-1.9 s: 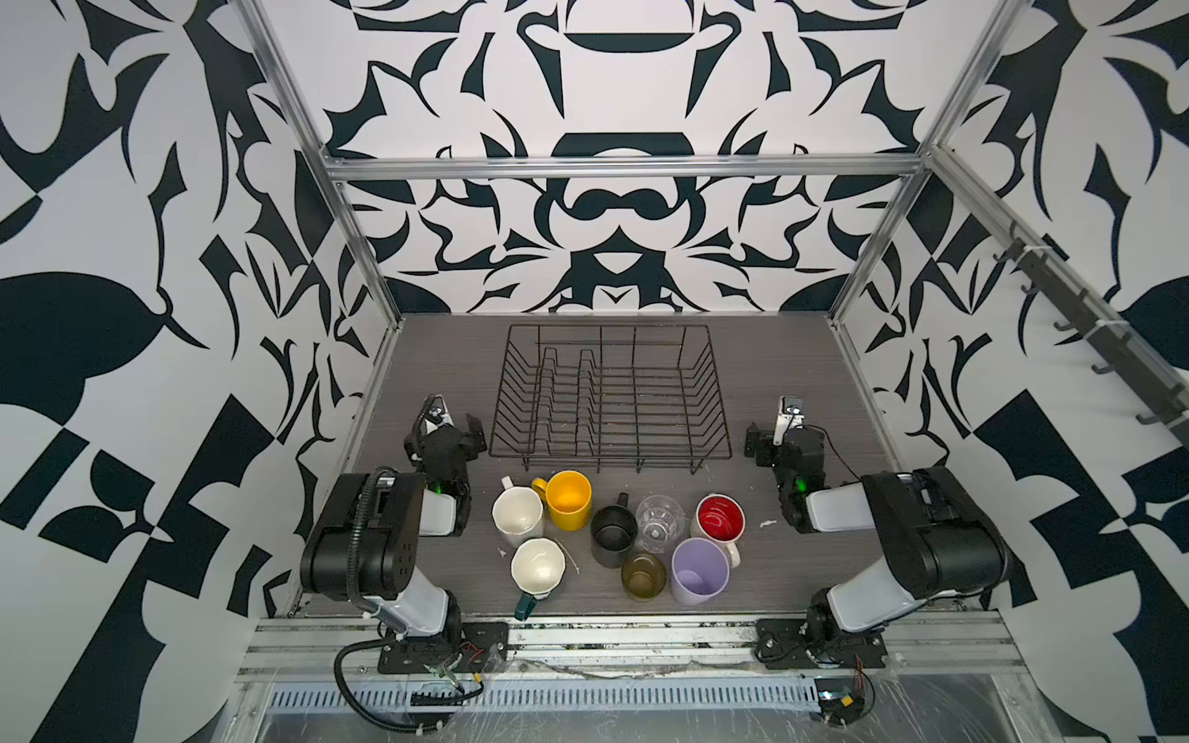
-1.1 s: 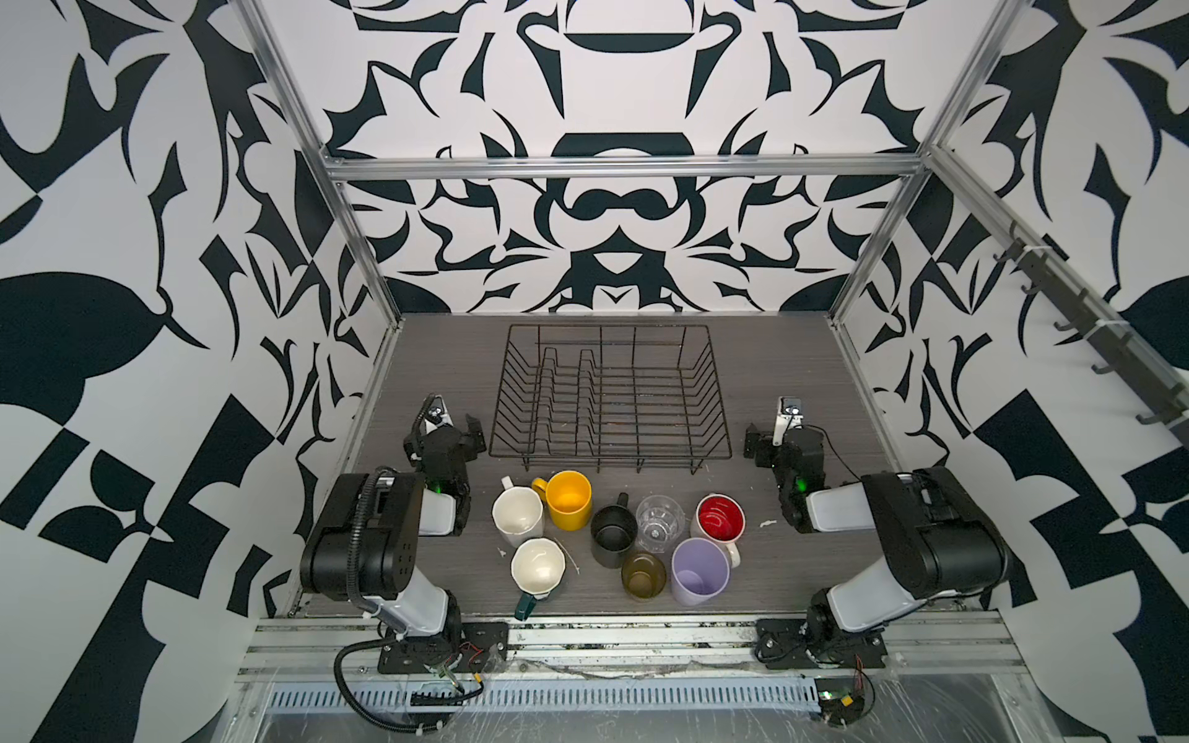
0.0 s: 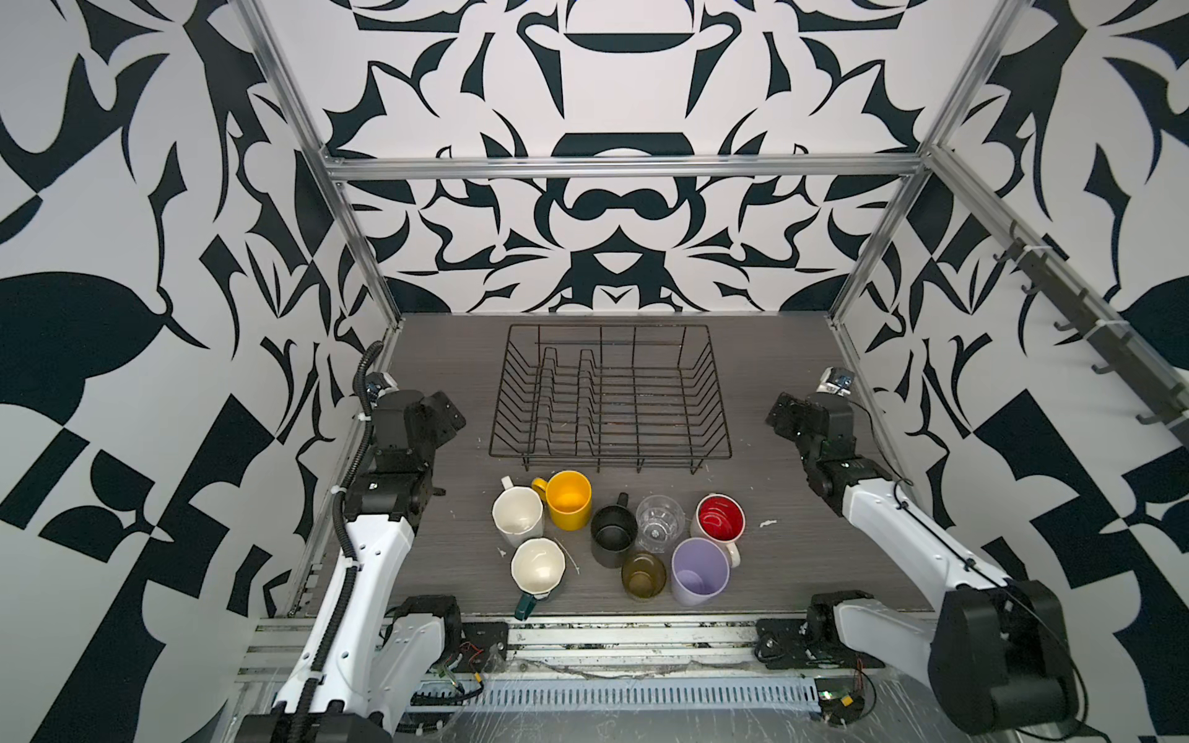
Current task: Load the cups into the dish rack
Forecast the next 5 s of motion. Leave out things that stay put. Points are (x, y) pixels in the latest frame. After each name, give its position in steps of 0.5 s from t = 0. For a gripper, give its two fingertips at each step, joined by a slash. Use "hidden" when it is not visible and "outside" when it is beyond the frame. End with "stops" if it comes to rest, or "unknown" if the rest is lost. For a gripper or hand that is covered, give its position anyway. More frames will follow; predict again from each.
white mug: (518, 513) (518, 513) (518, 513) (518, 510) (517, 509) (517, 511) (512, 512) (492, 495) (480, 458) (535, 387) (580, 358)
left gripper: (439, 396)/(461, 420) (470, 464)/(487, 485) (492, 494)/(503, 513) (497, 489)/(508, 507) (500, 489)/(513, 503) (498, 500)/(507, 511) (493, 506)/(501, 516) (475, 496)/(482, 503) (461, 464)/(469, 472) (511, 393)/(517, 399) (558, 369)/(564, 366)
right gripper: (780, 396)/(778, 424) (764, 392)/(760, 420) (760, 392)/(758, 420) (758, 393)/(756, 421) (756, 394)/(754, 422) (754, 394)/(752, 422) (754, 394)/(752, 422) (754, 394)/(752, 422) (754, 392)/(752, 420) (744, 376)/(751, 404) (696, 367)/(714, 389)

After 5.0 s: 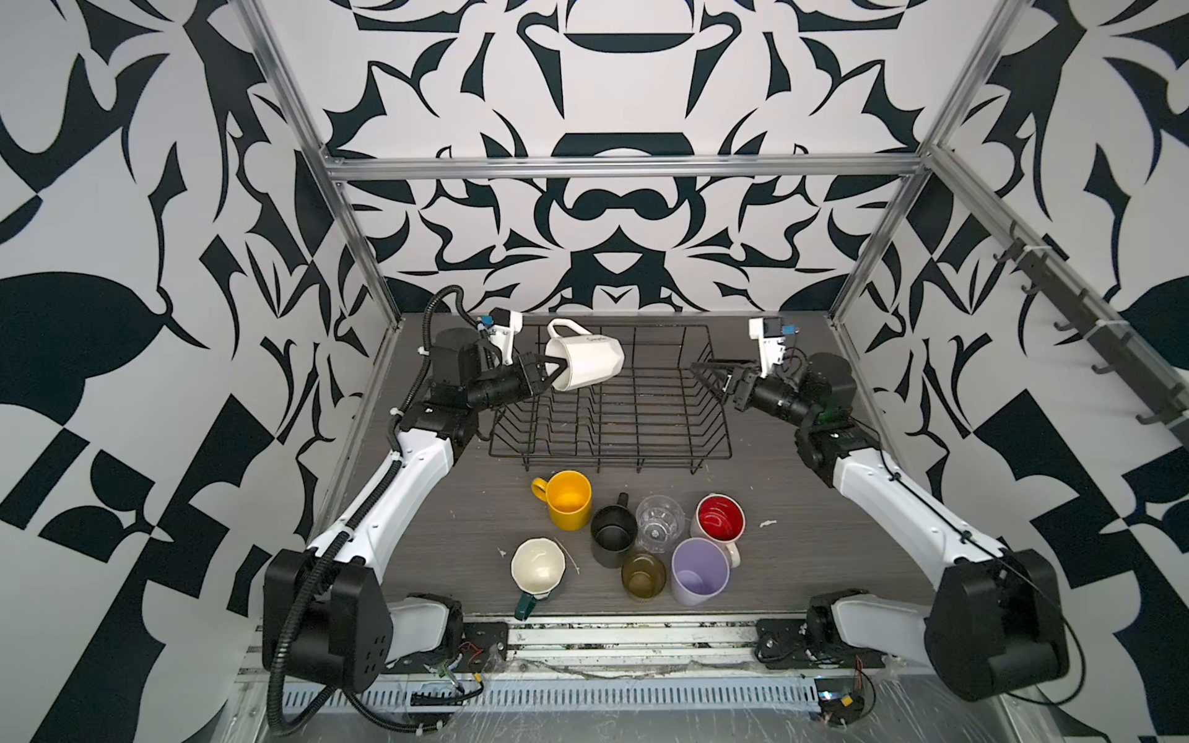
white mug: (583, 357) (598, 370) (602, 368) (596, 366) (603, 373) stops
left gripper: (561, 368)/(567, 364) (570, 381)/(576, 377) (570, 379)/(574, 375) (567, 377)/(570, 373) (574, 382)/(576, 378) stops
right gripper: (693, 366)/(711, 388) (660, 357)/(672, 373) (633, 368)/(646, 377) (622, 362)/(635, 373) (616, 369)/(628, 379) (609, 376)/(620, 385) (607, 381)/(618, 385) stops

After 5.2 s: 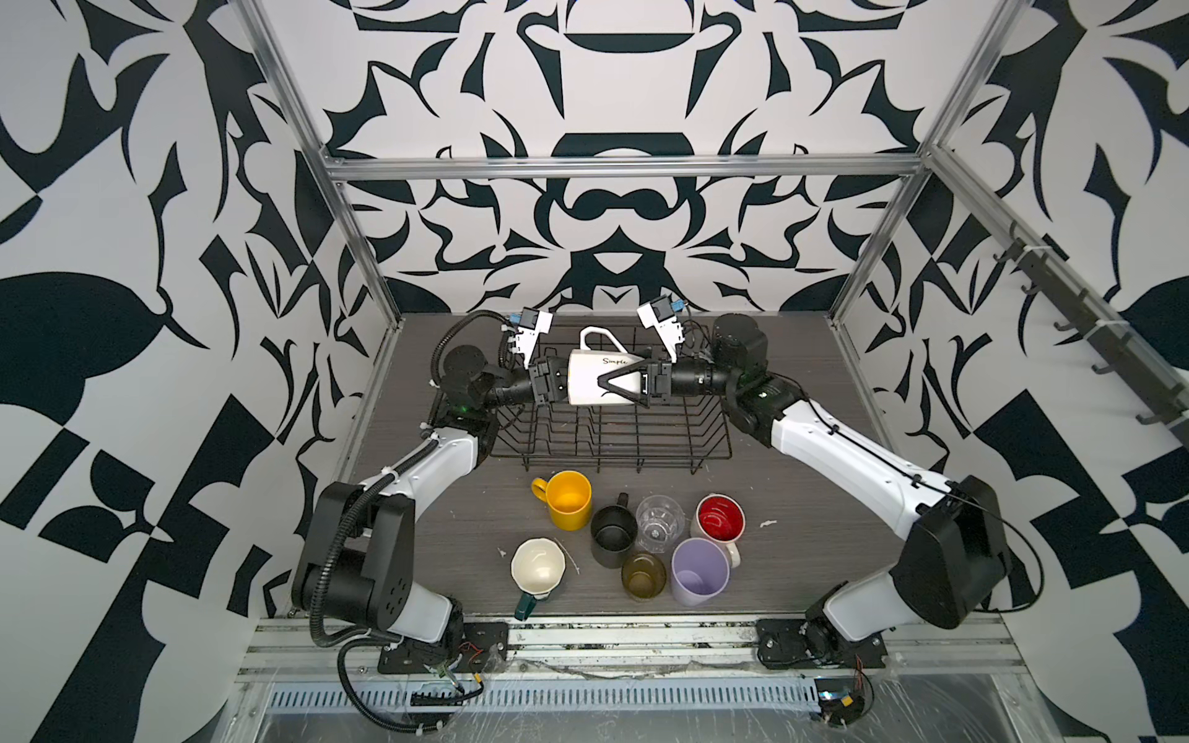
white mug: (606, 375) (622, 367) (661, 351) (679, 359) (684, 366) (681, 367) (678, 368) stops
left gripper: (580, 388)/(580, 373) (580, 385)/(583, 365) (565, 376)/(575, 354) (531, 377)/(539, 347) (506, 387)/(507, 352) (497, 394)/(494, 356) stops
right gripper: (596, 379)/(609, 383) (613, 369)/(624, 376) (650, 352)/(658, 361) (663, 360)/(672, 358) (667, 369)/(683, 360) (665, 371)/(688, 361) (661, 373)/(689, 362) stops

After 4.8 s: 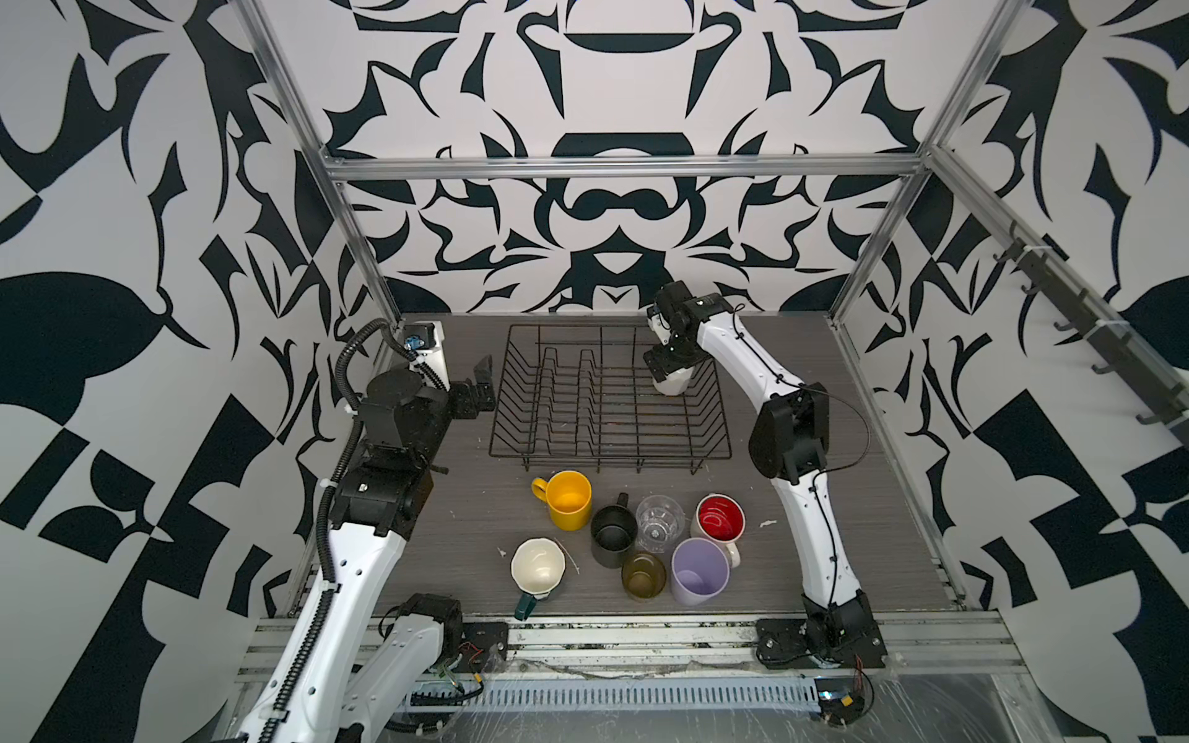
left gripper: (492, 398)/(489, 357) (492, 398)/(489, 357) (491, 408)/(486, 368) (490, 453)/(490, 417) (520, 492)/(520, 461) (524, 530)/(522, 506) (525, 556)/(525, 535) (528, 561)/(528, 544) (532, 566)/(534, 550) (531, 565)/(534, 551) (529, 556)/(533, 543)
right gripper: (656, 375)/(687, 364) (654, 375)/(689, 362) (660, 362)/(676, 343) (665, 360)/(664, 335) (663, 367)/(658, 341) (662, 370)/(656, 344) stops

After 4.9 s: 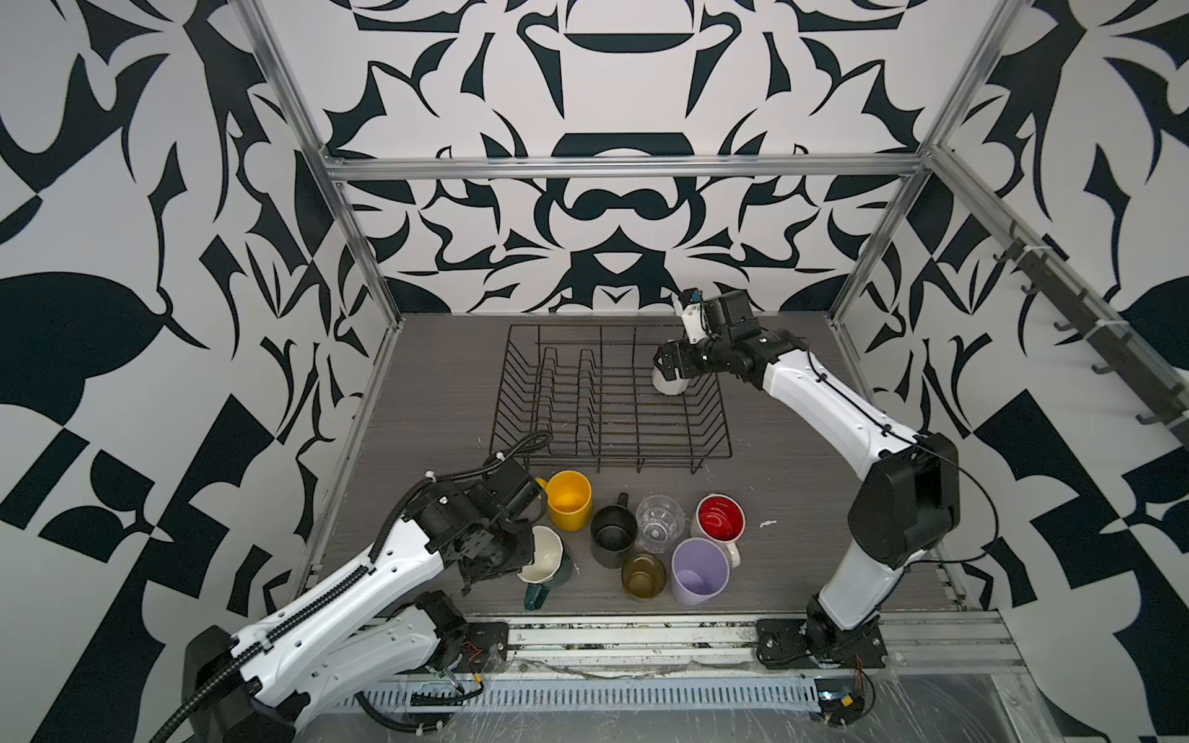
dark green mug with cream interior: (542, 561) (549, 506) (566, 454) (595, 414) (612, 396) (619, 390) stops
left gripper: (529, 563)/(533, 550) (528, 514)/(532, 500) (540, 462)/(544, 449) (568, 417)/(573, 408) (583, 398)/(588, 391) (586, 393)/(591, 388) (588, 392)/(593, 386) (588, 392)/(591, 386) stops
right gripper: (661, 377)/(656, 351) (664, 371)/(649, 345) (673, 365)/(654, 340) (678, 363)/(662, 340) (661, 370)/(647, 353) (640, 381)/(631, 372) (629, 386)/(620, 386) (626, 387)/(617, 389) stops

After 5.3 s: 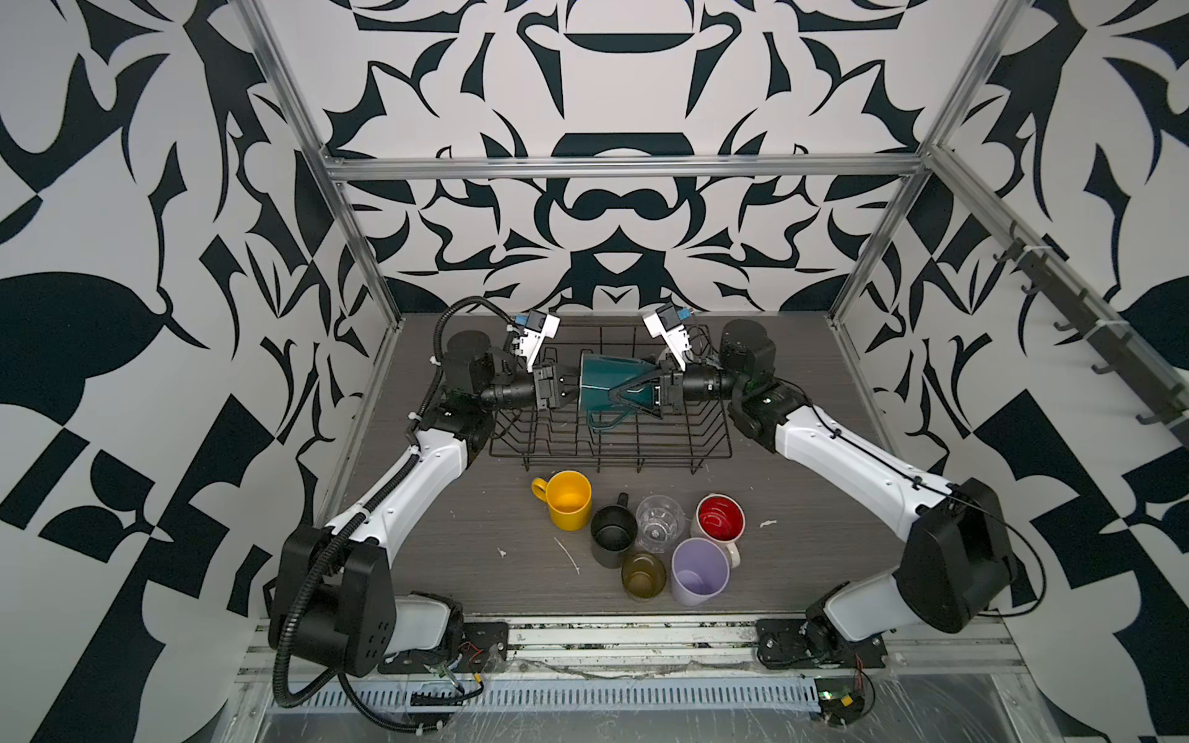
dark green mug with cream interior: (619, 386) (633, 377) (651, 368) (658, 366) (651, 368) (645, 371) (641, 375) stops
left gripper: (587, 394)/(587, 375) (587, 391)/(589, 371) (575, 385)/(582, 361) (554, 385)/(561, 357) (538, 392)/(539, 361) (523, 398)/(518, 364) (515, 402)/(509, 367) stops
right gripper: (621, 386)/(609, 390) (632, 378)/(622, 381) (648, 370)/(640, 371) (656, 367)/(645, 371) (653, 369)/(635, 376) (650, 371)/(626, 381) (648, 375)/(621, 386) stops

